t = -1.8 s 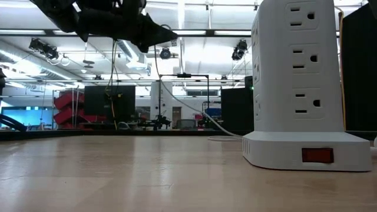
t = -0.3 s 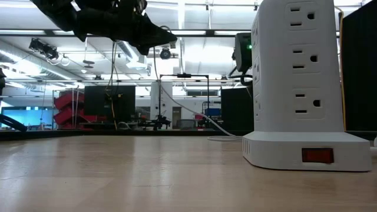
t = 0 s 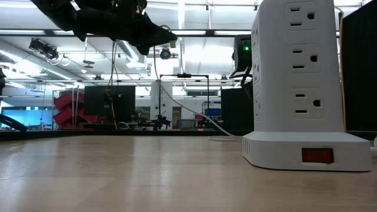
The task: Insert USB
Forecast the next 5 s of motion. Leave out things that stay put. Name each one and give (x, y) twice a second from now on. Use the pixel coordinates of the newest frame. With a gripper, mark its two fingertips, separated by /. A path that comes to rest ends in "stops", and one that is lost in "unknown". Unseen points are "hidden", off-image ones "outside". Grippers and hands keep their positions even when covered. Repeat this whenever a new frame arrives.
white USB cable: (197, 112) (197, 114) (197, 114) (197, 114) (197, 114) (198, 112) (201, 108) (203, 103) (205, 106) stops
white USB power adapter: hidden hidden hidden hidden hidden hidden hidden (210, 61) (201, 39) (199, 31) (200, 34)
robot's left gripper: (176, 37)/(176, 37) (175, 38)/(175, 38) (175, 38)/(175, 38) (175, 38)/(175, 38) (175, 37)/(175, 37) (176, 35)/(176, 35) (176, 35)/(176, 35) (179, 12)/(179, 12) (189, 3)/(189, 3) (194, 10)/(194, 10) (196, 15)/(196, 15)
robot's right gripper: (291, 141)/(289, 139) (283, 126)/(282, 133) (295, 132)/(296, 144) (288, 127)/(287, 132) (288, 132)/(282, 131) (292, 142)/(286, 141) (281, 141)/(279, 142) (220, 86)/(220, 89) (194, 36)/(194, 41) stops

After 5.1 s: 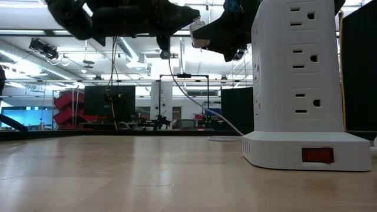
white USB cable: (205, 108) (206, 108) (205, 108) (205, 109) (204, 111) (203, 114) (205, 115) stops
white USB power adapter: (200, 35) (201, 39) (200, 39) (200, 38) (201, 40) (202, 45) (204, 50) (205, 55) (204, 53) (201, 47) (200, 46)
robot's left gripper: (200, 18)/(200, 18) (205, 25)/(205, 25) (200, 22)/(200, 22) (200, 23)/(200, 23) (199, 31)/(199, 31) (198, 36)/(198, 36) (197, 44)/(197, 44) (197, 45)/(197, 45) (196, 47)/(196, 47) (196, 45)/(196, 45) (196, 43)/(196, 43)
robot's right gripper: (194, 36)/(193, 42) (195, 41)/(194, 47) (194, 39)/(194, 45) (194, 37)/(194, 43) (195, 38)/(194, 44) (196, 42)/(195, 48) (200, 53)/(199, 59) (201, 55)/(200, 61) (201, 56)/(201, 62) (195, 45)/(195, 51) (195, 45)/(195, 50)

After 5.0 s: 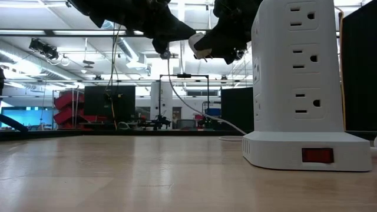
white USB cable: (206, 115) (205, 118) (203, 112) (202, 120) (205, 113) (197, 124) (197, 124) (197, 122) (197, 121) (188, 125) (174, 135)
white USB power adapter: (200, 46) (202, 48) (196, 36) (210, 47) (215, 44) (212, 55) (216, 53) (221, 45) (224, 44) (221, 47) (209, 58)
robot's left gripper: (196, 43)/(196, 43) (197, 51)/(197, 48) (174, 55)/(173, 50) (183, 21)/(180, 19) (203, 24)/(201, 27) (184, 58)/(181, 61) (203, 25)/(201, 32) (224, 37)/(218, 50) (223, 43)/(220, 50) (220, 47)/(218, 52) (199, 59)/(197, 61)
robot's right gripper: (195, 45)/(195, 50) (196, 49)/(196, 54) (192, 39)/(192, 45) (211, 49)/(208, 58) (217, 42)/(213, 52) (209, 58)/(208, 66) (217, 50)/(214, 60) (222, 43)/(218, 54) (225, 43)/(220, 54) (223, 45)/(218, 58) (223, 23)/(213, 49)

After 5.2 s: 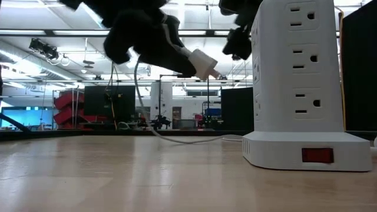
white USB cable: (168, 139) (158, 140) (150, 141) (150, 141) (150, 141) (153, 141) (158, 141) (165, 141) (174, 141) (184, 139) (193, 138)
white USB power adapter: (203, 64) (185, 54) (180, 38) (183, 38) (183, 38) (189, 35) (188, 24) (185, 11) (169, 35) (145, 82) (122, 130)
white power strip tower: (302, 85) (302, 85) (299, 85) (287, 86) (282, 84) (274, 76) (266, 56) (258, 35) (257, 40) (261, 64) (266, 87)
robot's left gripper: (198, 66)/(195, 70) (180, 59)/(178, 66) (181, 39)/(177, 48) (183, 42)/(178, 51) (183, 43)/(179, 53) (188, 46)/(184, 56) (191, 7)/(190, 19) (189, 12)/(188, 25) (187, 26)/(187, 27) (187, 58)/(187, 58) (180, 78)/(179, 83)
robot's right gripper: (238, 26)/(227, 51) outside/(273, 22) (343, 40)/(316, 65) (321, 74)/(289, 100) (275, 41)/(264, 87) (249, 66)/(241, 88) outside/(230, 26) outside/(223, 19) outside/(222, 28) (245, 81)/(242, 98) (251, 89)/(247, 102)

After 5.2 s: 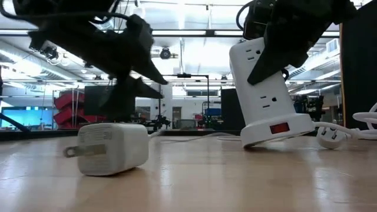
white USB cable: (197, 138) (197, 138) (197, 138) (197, 138) (197, 138) (196, 138) (195, 138) (193, 136) (174, 139) stops
white USB power adapter: (112, 149) (114, 149) (115, 149) (118, 149) (120, 149) (128, 148) (143, 145) (172, 124) (189, 64) (202, 55) (199, 68)
white power strip tower: (267, 96) (267, 96) (266, 95) (266, 95) (266, 95) (266, 95) (266, 95) (263, 93) (251, 84) (244, 86) (242, 79)
robot's left gripper: (167, 83)/(164, 95) (155, 32)/(128, 41) (133, 85)/(77, 99) (148, 132)/(95, 153) (156, 132)/(103, 148) (165, 131)/(123, 138) (161, 163)/(123, 170) (179, 127)/(166, 133) (188, 66)/(186, 75) (199, 55)/(198, 63) (199, 70)/(196, 79)
robot's right gripper: (253, 92)/(249, 103) (254, 94)/(250, 104) (252, 89)/(249, 102) (252, 88)/(249, 102) (252, 88)/(249, 102) (252, 87)/(249, 102) (252, 87)/(249, 101) (253, 78)/(246, 95) (241, 58)/(234, 81) (237, 64)/(233, 85) (235, 52)/(227, 75)

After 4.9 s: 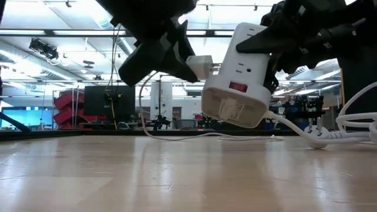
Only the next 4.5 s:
white USB power adapter: (200, 67) (194, 74) (199, 70) (201, 70) (201, 71) (202, 71) (203, 70) (204, 71) (205, 71) (209, 68)
white power strip tower: (242, 78) (241, 83) (241, 87) (240, 88) (240, 89) (239, 89) (236, 86) (233, 85) (235, 85) (236, 82)
robot's left gripper: (199, 68)/(197, 77) (194, 73)/(191, 83) (196, 70)/(193, 80) (202, 71)/(199, 81) (202, 71)/(199, 80) (202, 71)/(199, 80) (203, 72)/(201, 81) (206, 69)/(203, 79) (208, 68)/(206, 77) (210, 69)/(208, 78)
robot's right gripper: (235, 53)/(228, 75) (232, 57)/(227, 80) (234, 66)/(229, 87) (232, 63)/(228, 84) (230, 67)/(227, 88) (229, 67)/(227, 88) (226, 60)/(224, 84) (223, 61)/(223, 85) (219, 61)/(219, 83) (219, 62)/(219, 84)

